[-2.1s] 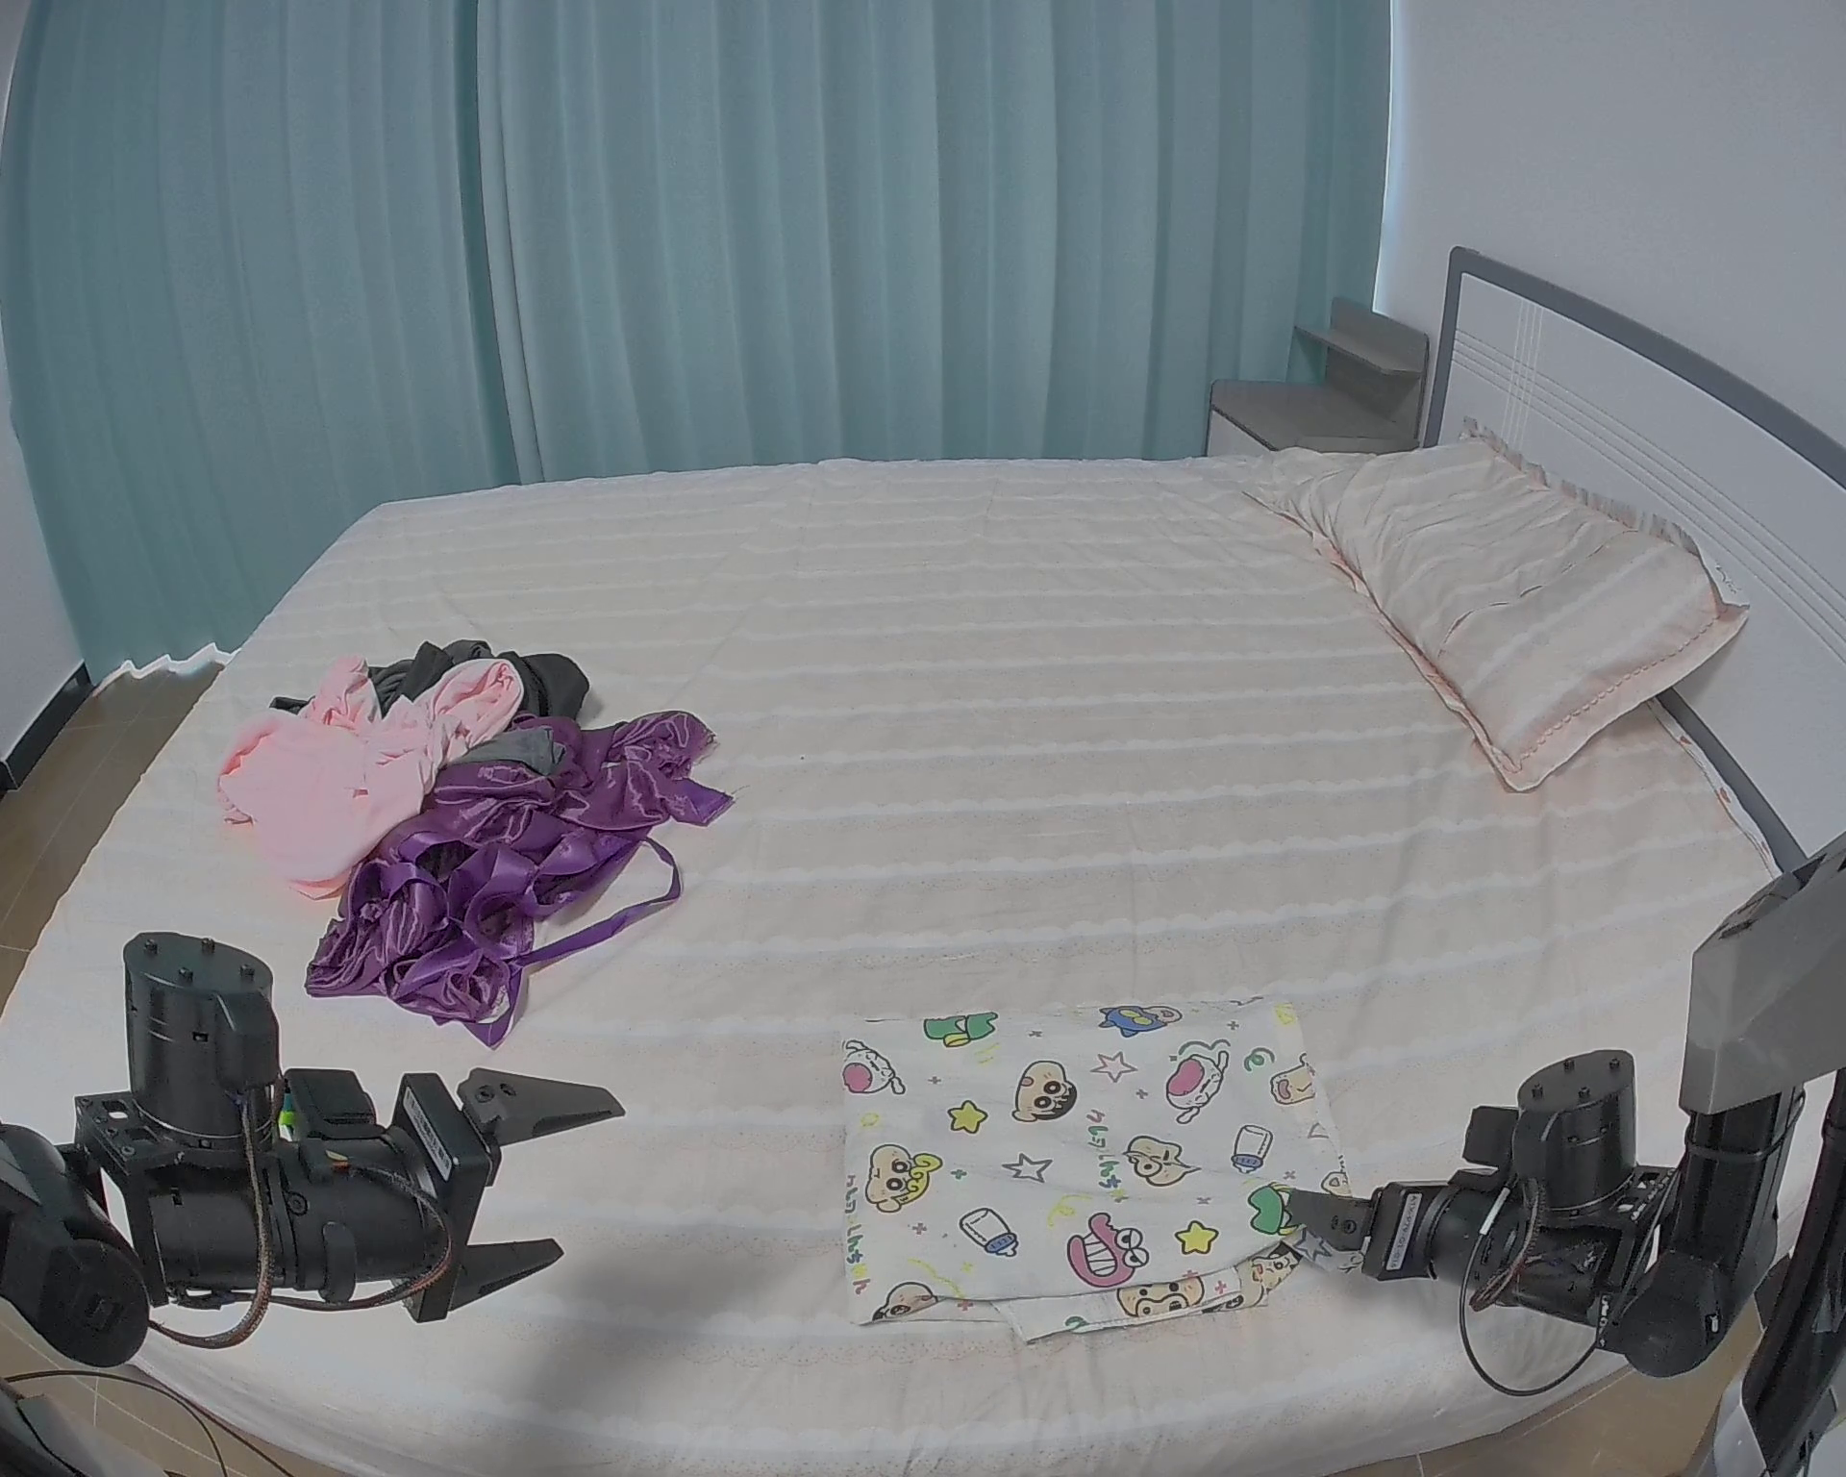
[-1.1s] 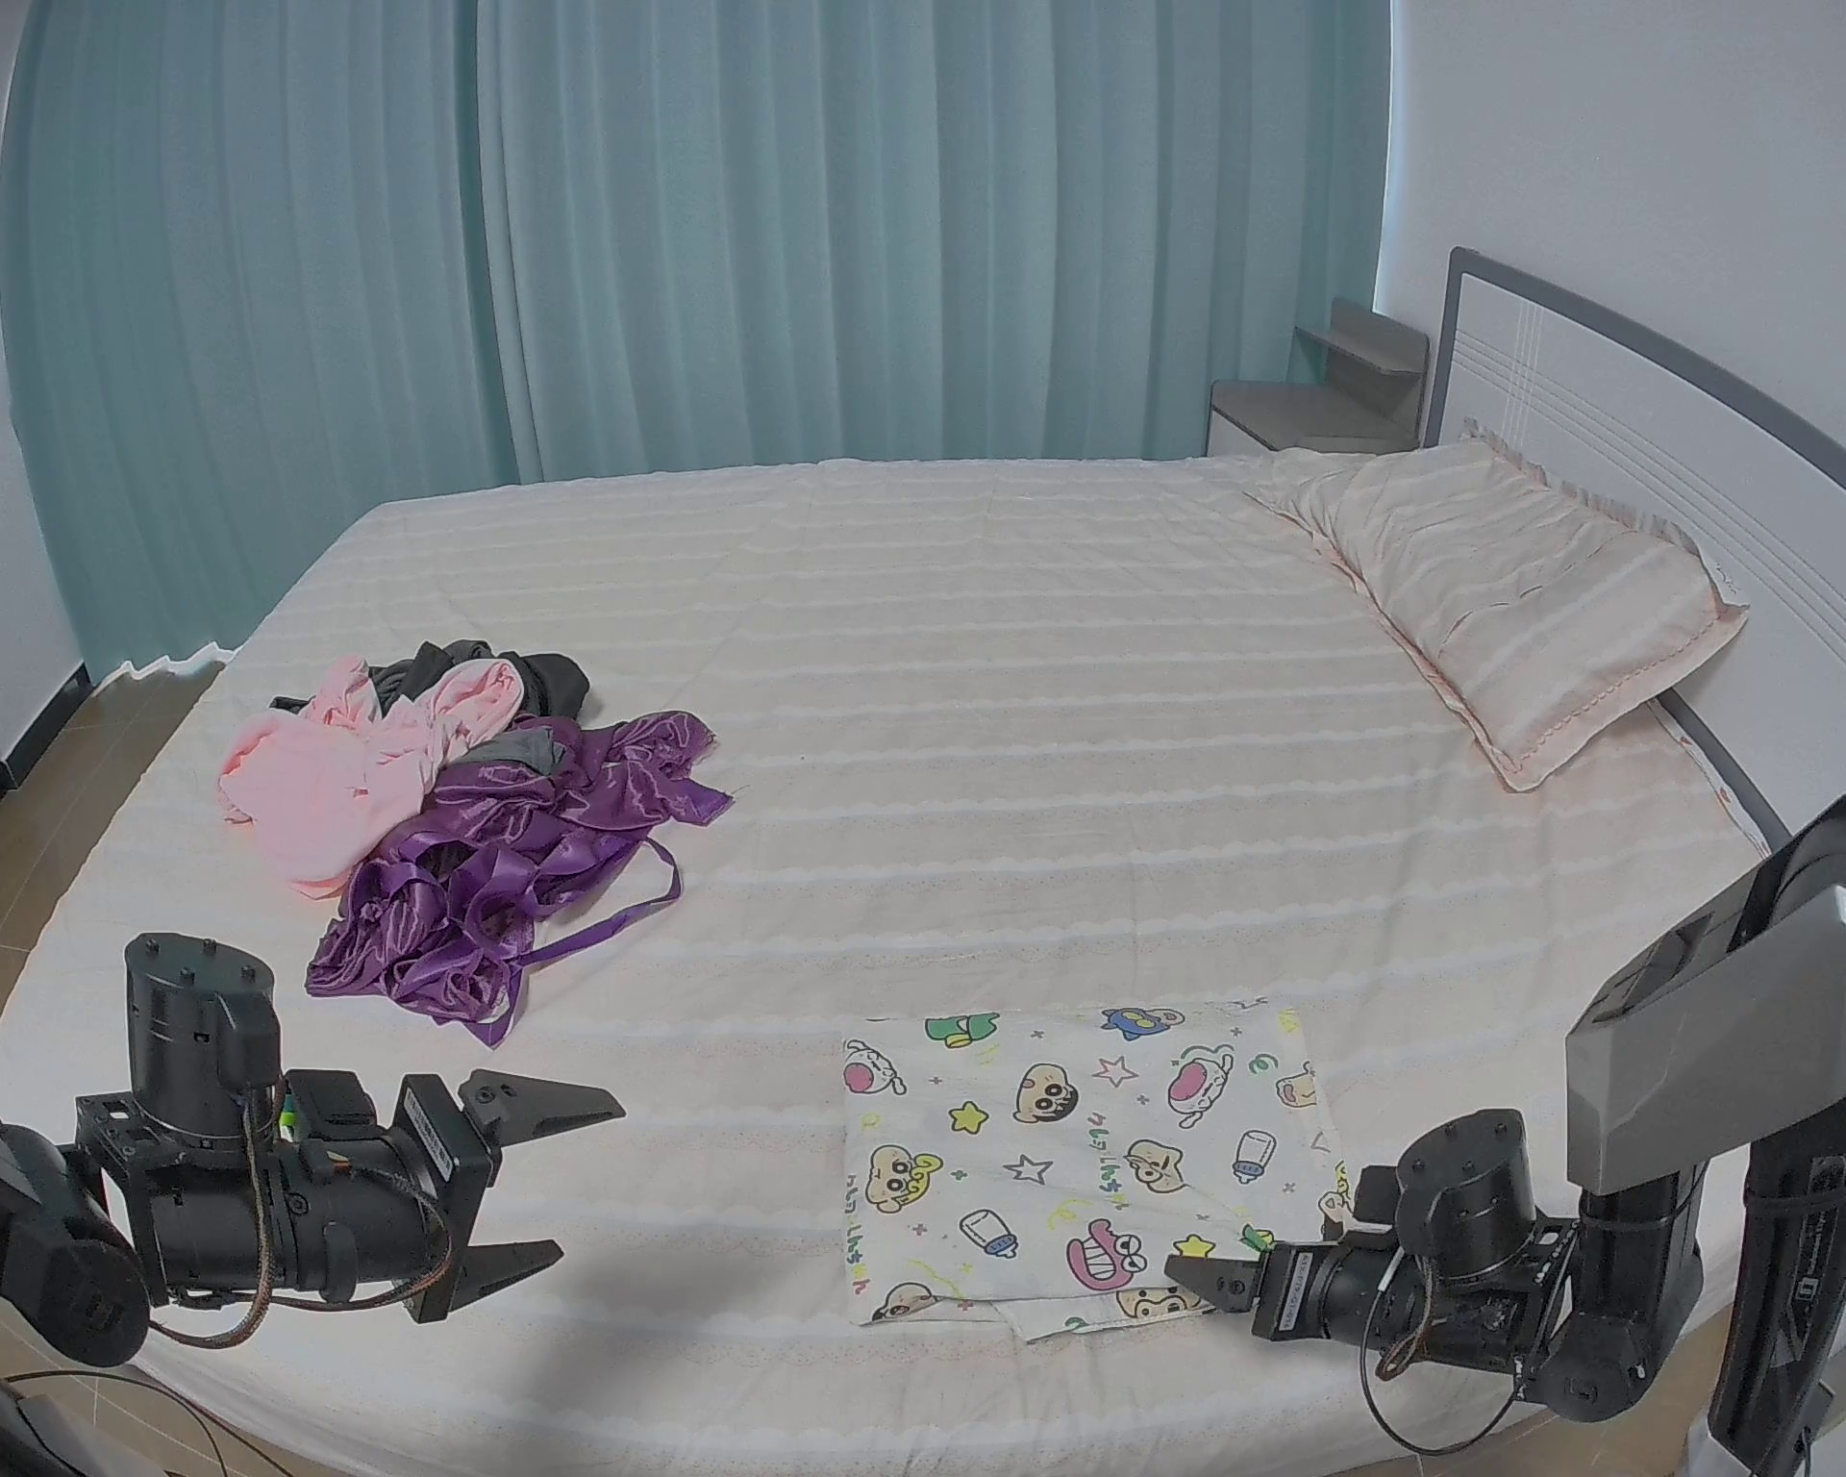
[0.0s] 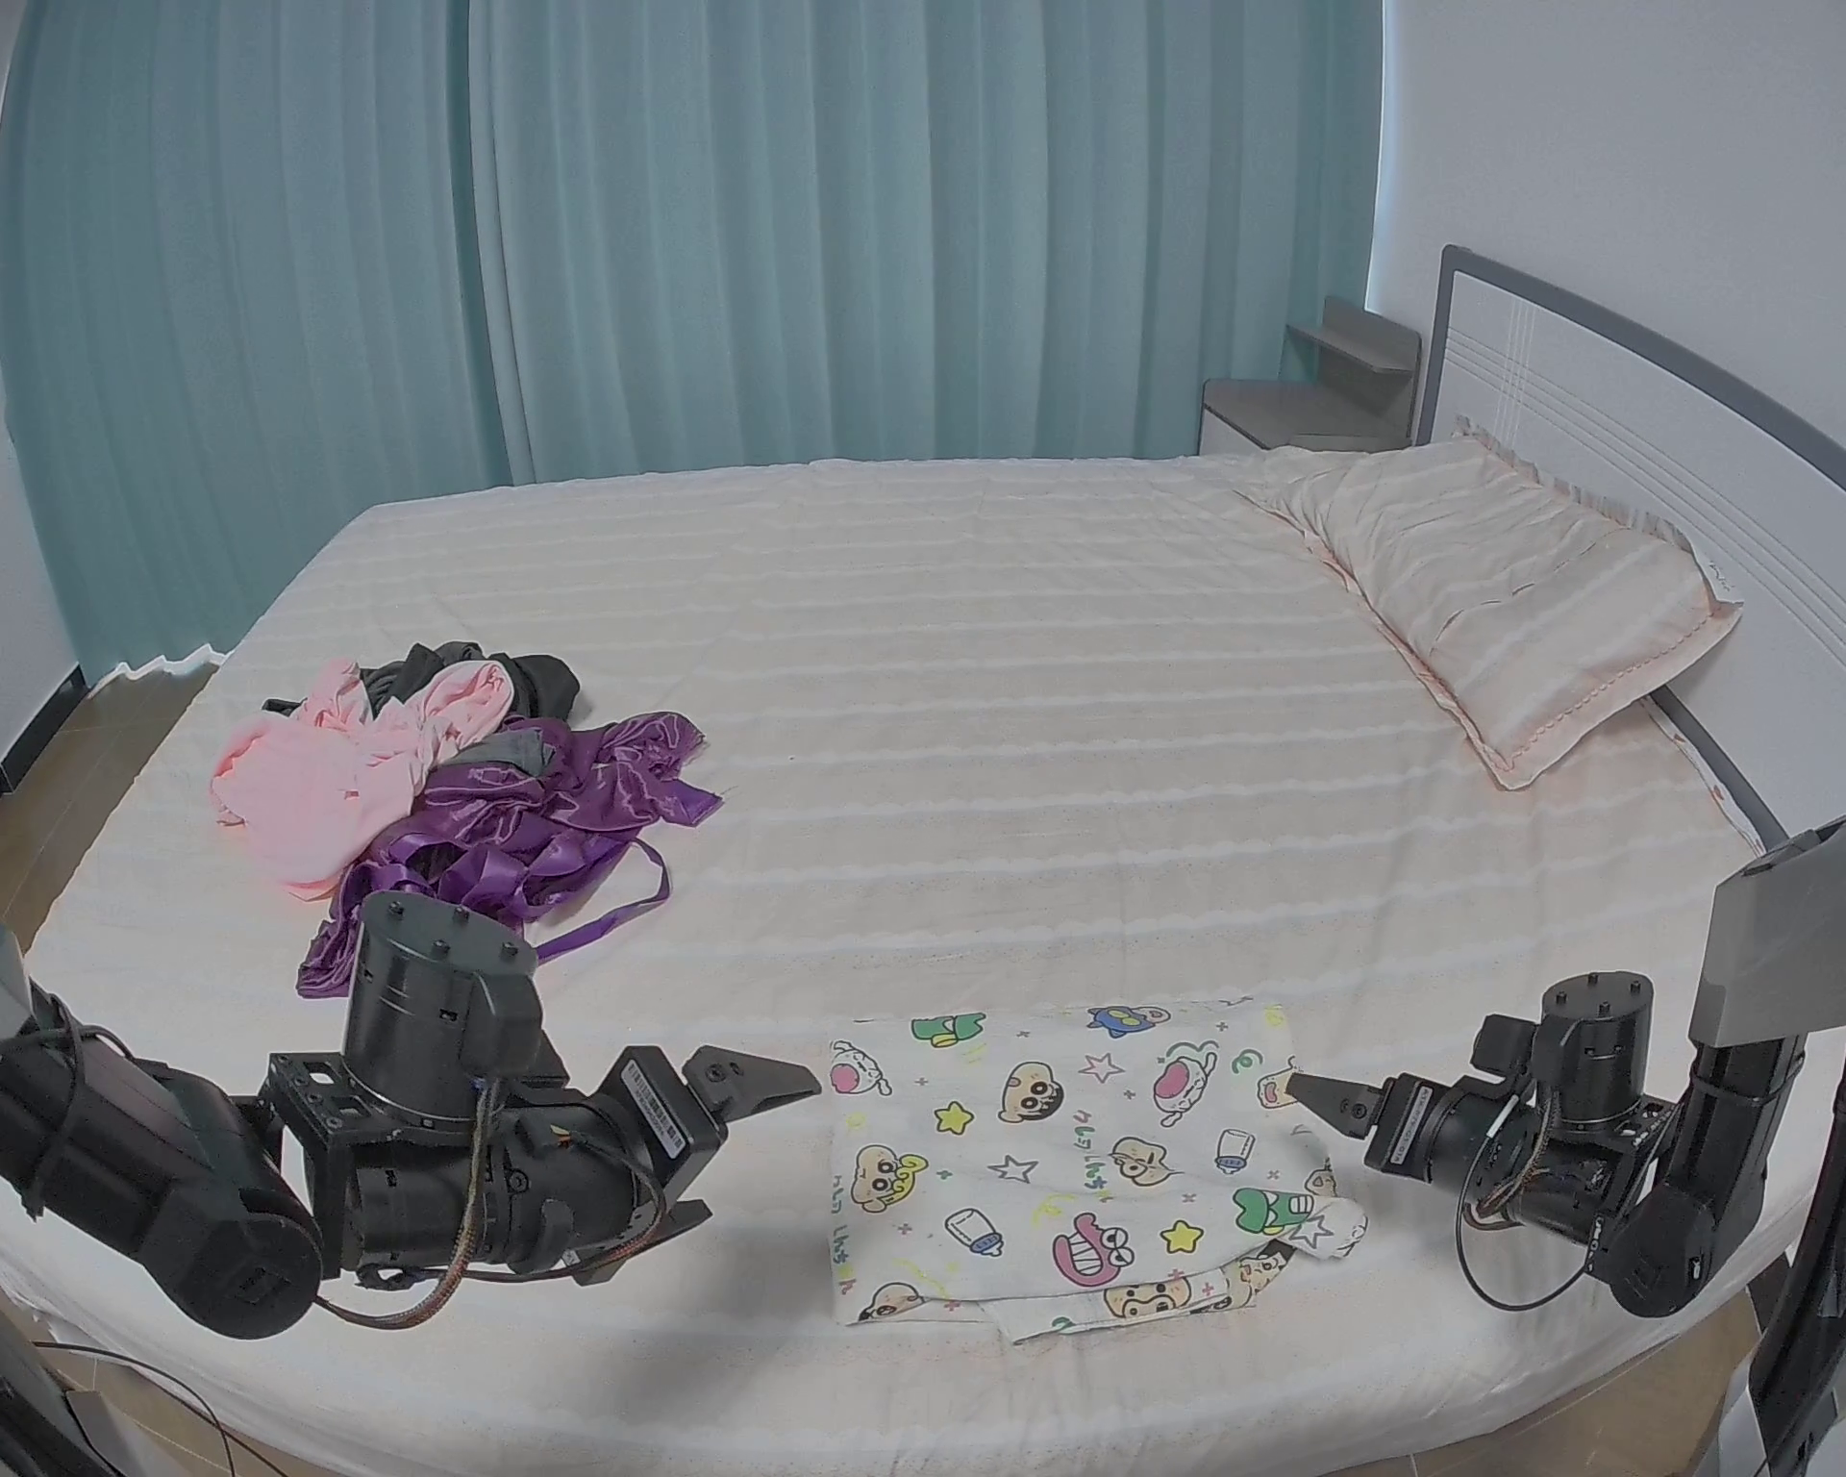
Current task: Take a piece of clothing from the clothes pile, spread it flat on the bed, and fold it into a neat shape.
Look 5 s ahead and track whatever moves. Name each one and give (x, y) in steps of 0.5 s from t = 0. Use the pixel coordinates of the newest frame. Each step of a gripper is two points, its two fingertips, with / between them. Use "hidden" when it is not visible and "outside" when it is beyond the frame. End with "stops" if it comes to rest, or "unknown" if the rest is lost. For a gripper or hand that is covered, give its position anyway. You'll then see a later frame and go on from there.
white cartoon-print garment: (1079, 1168) (990, 1183) (969, 1194) (969, 1194) (966, 1197) (961, 1200) (963, 1202) (956, 1214) (946, 1226) stops
robot's left gripper: (708, 1207)/(813, 1088) (716, 1230)/(827, 1126) (657, 1205)/(775, 1144) (709, 1200)/(827, 1150) (779, 1198)/(840, 1174) (792, 1183)/(799, 1179) (778, 1183)/(785, 1179) (761, 1198)/(768, 1194) (748, 1205)/(755, 1201) (746, 1209)/(753, 1205) (736, 1228)/(769, 1211)
robot's right gripper: (1300, 1079)/(1396, 1107) (1250, 1089)/(1348, 1115) (1144, 1123)/(1243, 1139) (1094, 1160)/(1193, 1170) (1095, 1171)/(1126, 1173) (1114, 1170)/(1120, 1170) (1111, 1155)/(1117, 1155) (1104, 1156)/(1110, 1156) (1094, 1157)/(1100, 1157) (1093, 1156)/(1099, 1156) (1088, 1164)/(1117, 1165)

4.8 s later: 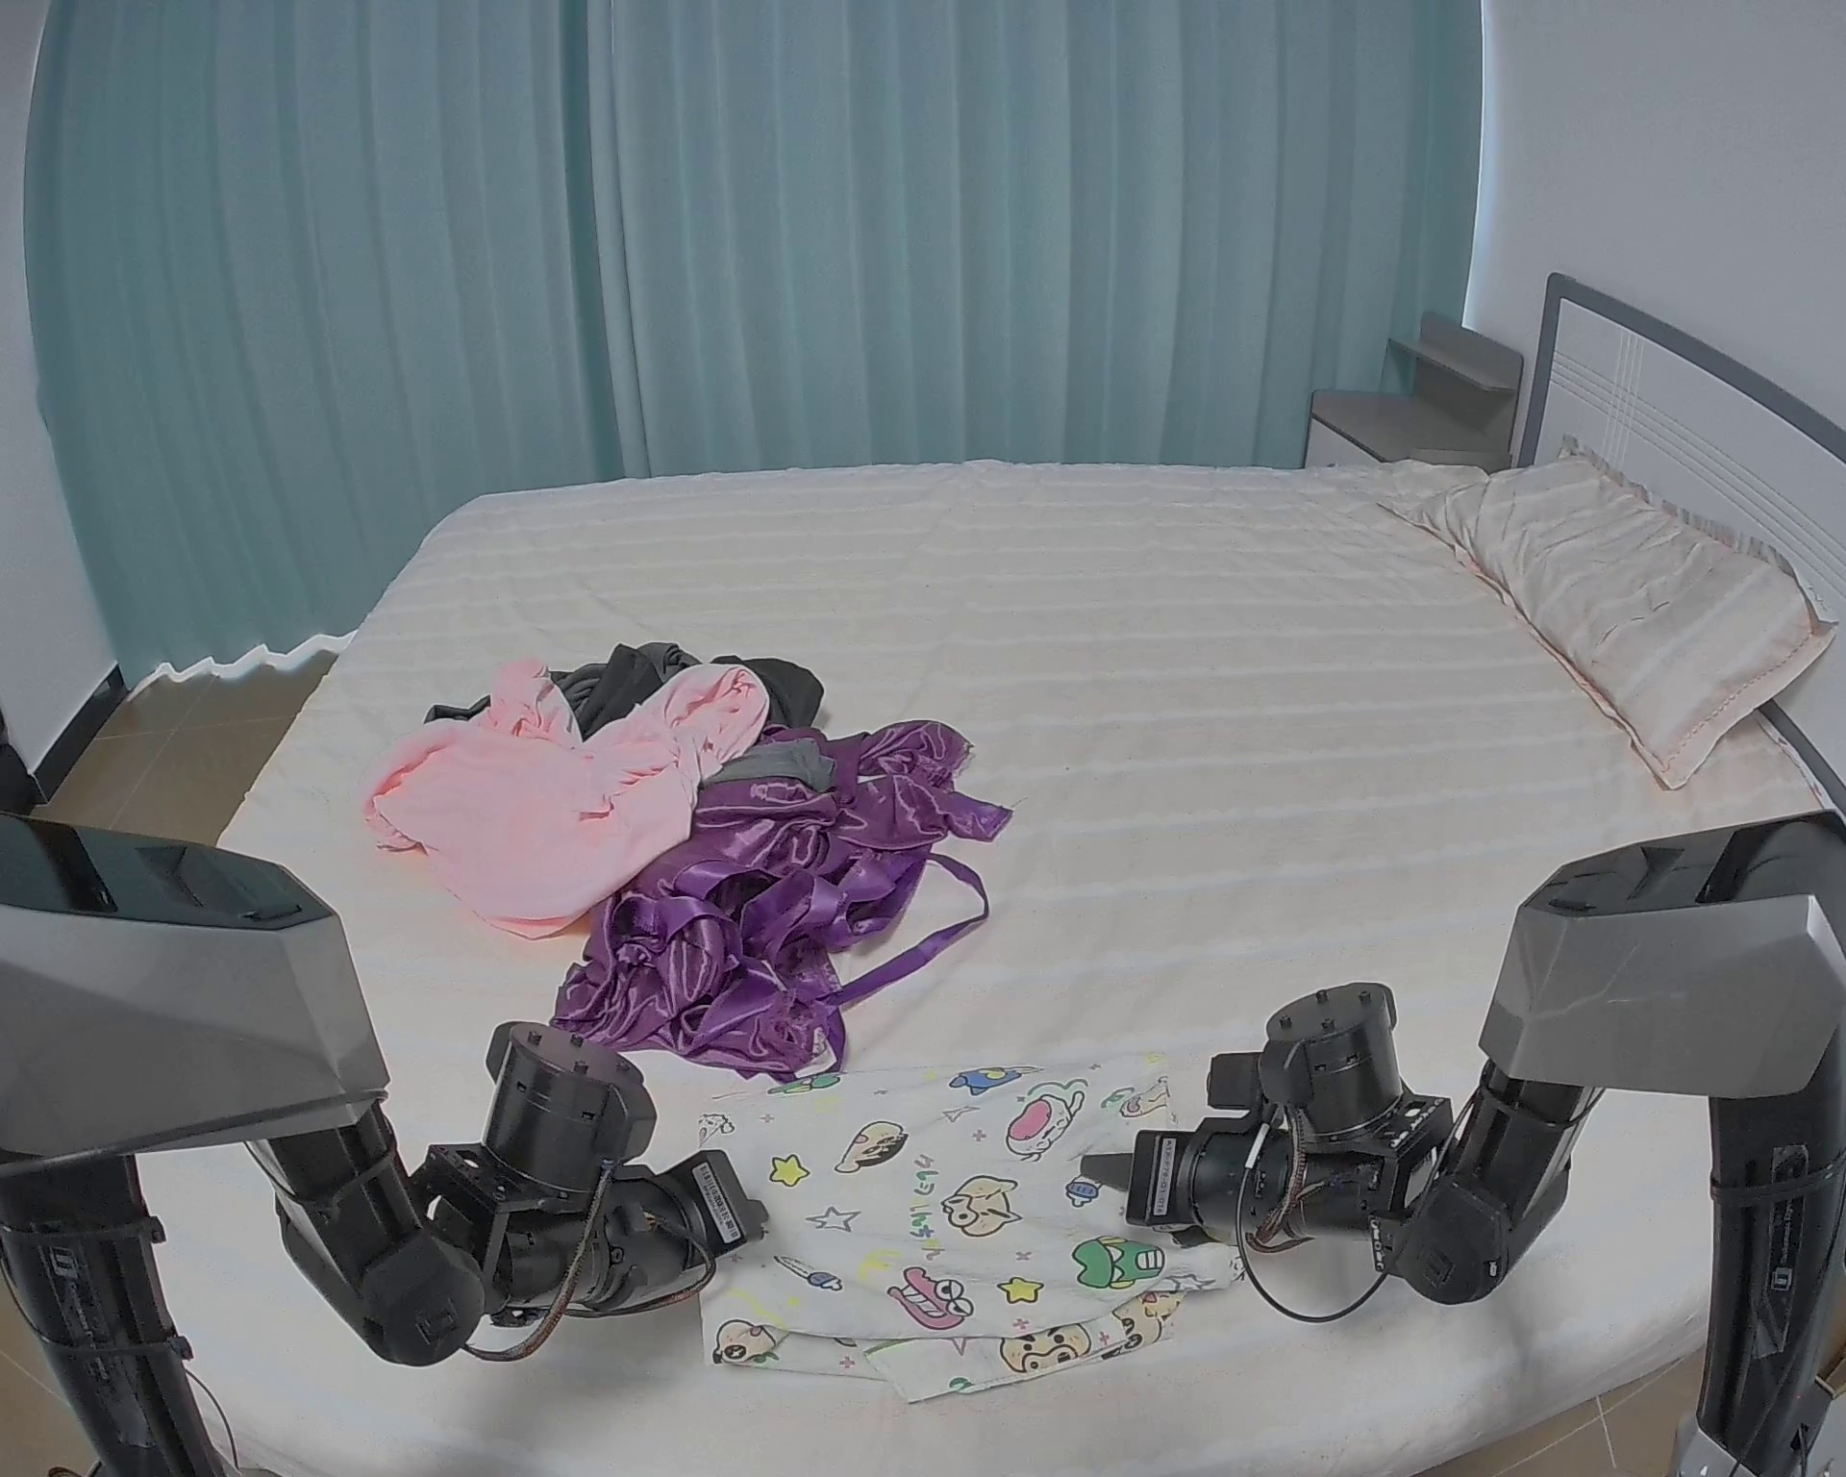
robot's left gripper: (748, 1212)/(755, 1209) (693, 1271)/(808, 1214) (640, 1270)/(719, 1174) (621, 1261)/(692, 1158) stops
robot's right gripper: (1095, 1157)/(1101, 1157) (1076, 1163)/(1182, 1168) (1197, 1199)/(1299, 1215) (1210, 1248)/(1223, 1248) (1254, 1306)/(1258, 1305) (1206, 1311)/(1305, 1291) (1163, 1094)/(1271, 1105) (1108, 1030)/(1213, 1058) (1149, 1057)/(1155, 1059) (1171, 1028)/(1177, 1030) (1153, 972)/(1250, 1016)

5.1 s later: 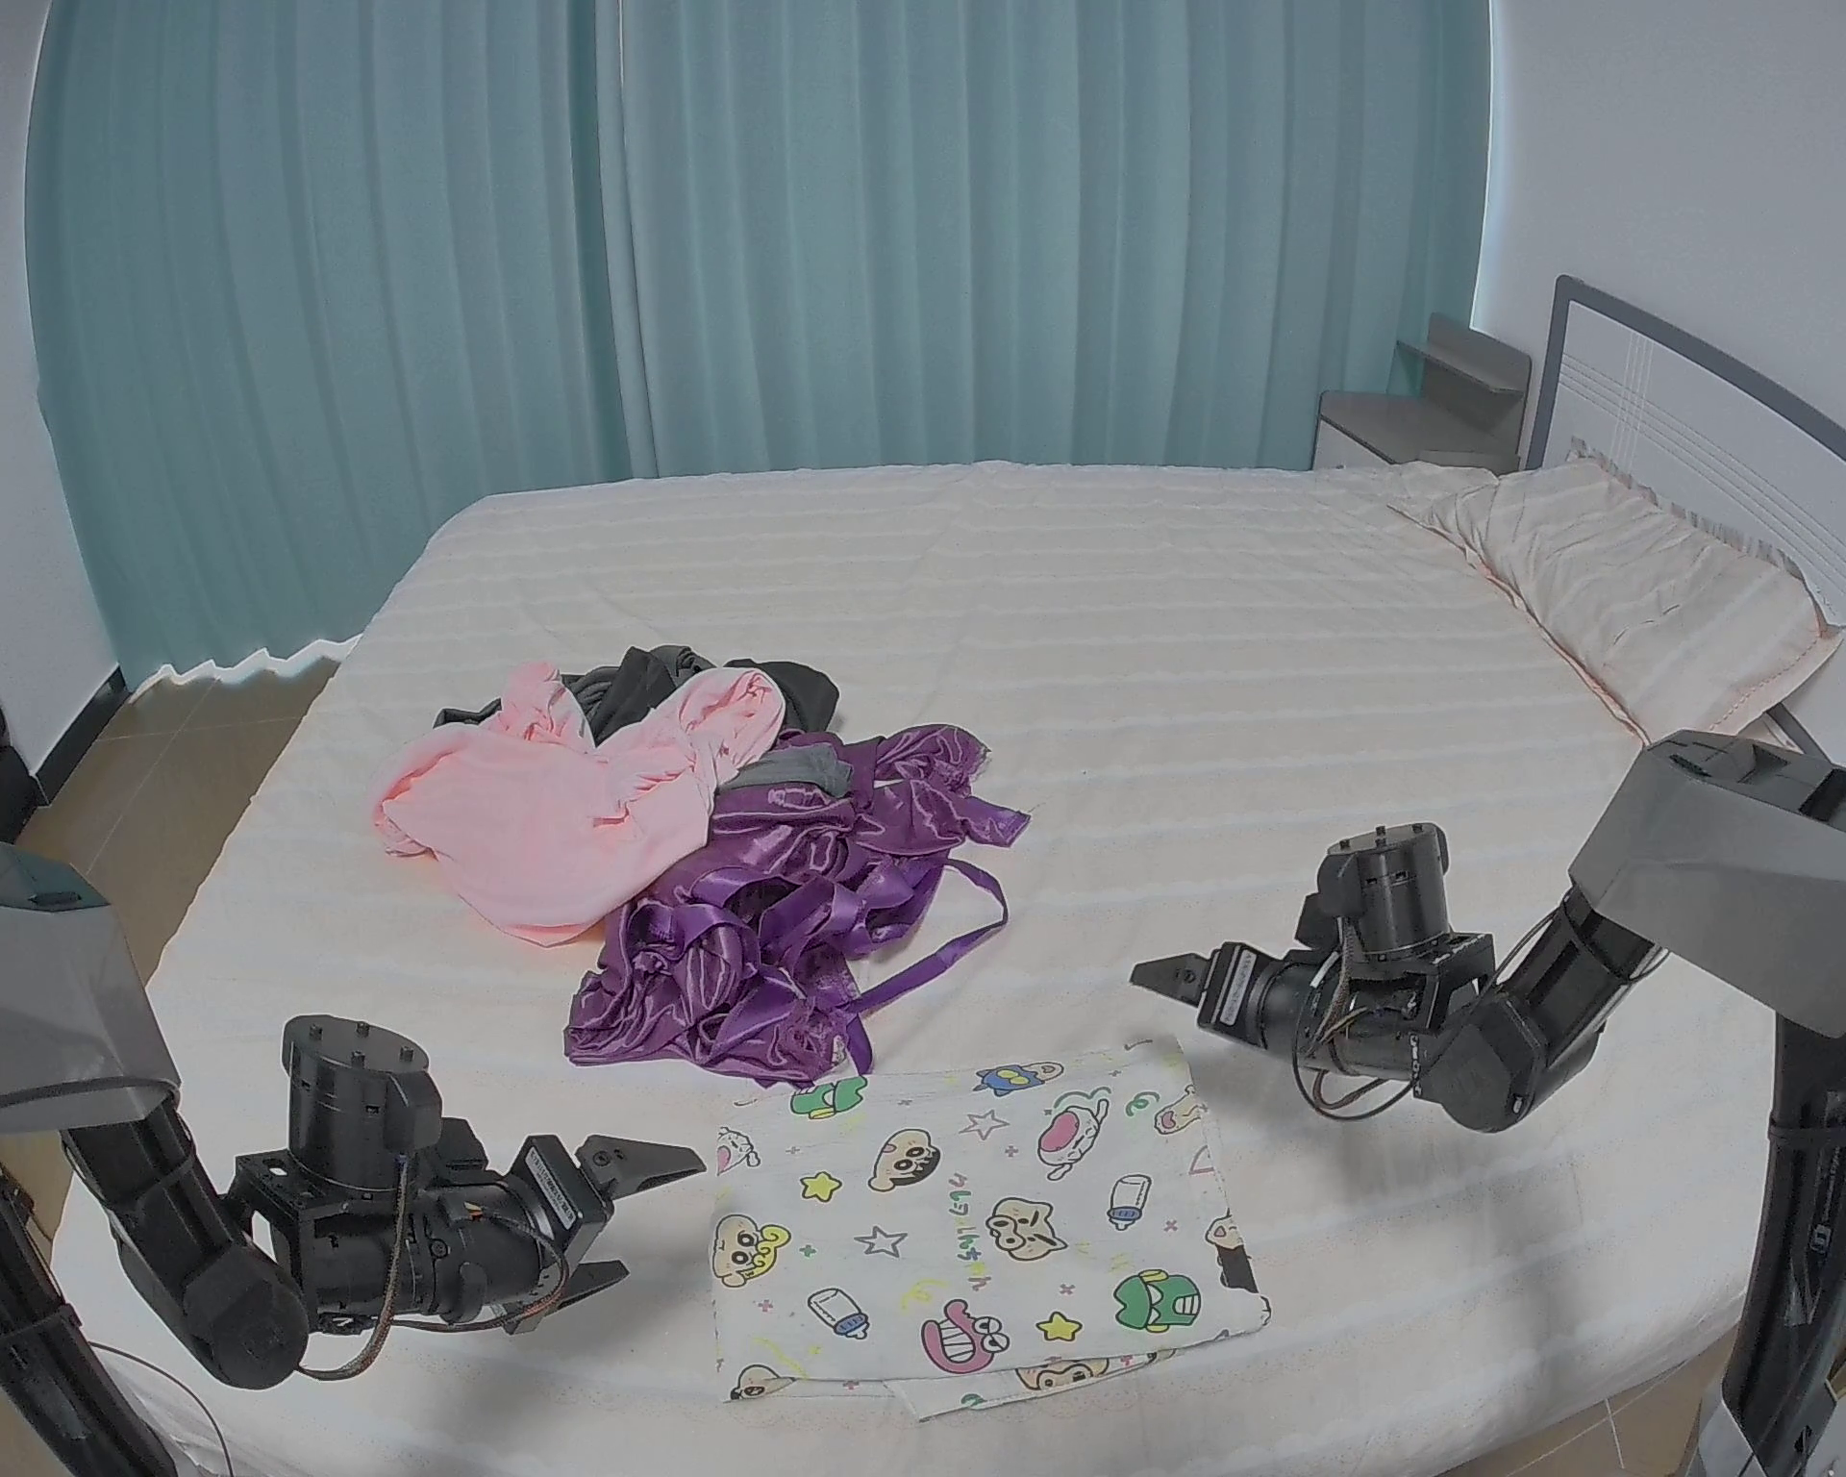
robot's left gripper: (624, 1265)/(697, 1164) (623, 1266)/(696, 1165) (623, 1267)/(695, 1165) (545, 1164)/(615, 1059) (314, 1040)/(380, 944) (45, 1106)/(113, 1081) outside/(2, 1161) outside/(28, 1157) (38, 1205)/(151, 1245) (73, 1214)/(203, 1284) (69, 1214)/(196, 1279)
robot's right gripper: (1139, 976)/(1240, 1019) (1060, 1086)/(1176, 1124) (1098, 1130)/(1213, 1166) (1230, 1035)/(1342, 1082) (1517, 1013)/(1596, 1053) (1731, 1125)/(1787, 1147) (1790, 1182)/outside (1788, 1181)/outside (1741, 1224)/(1836, 1185) stops

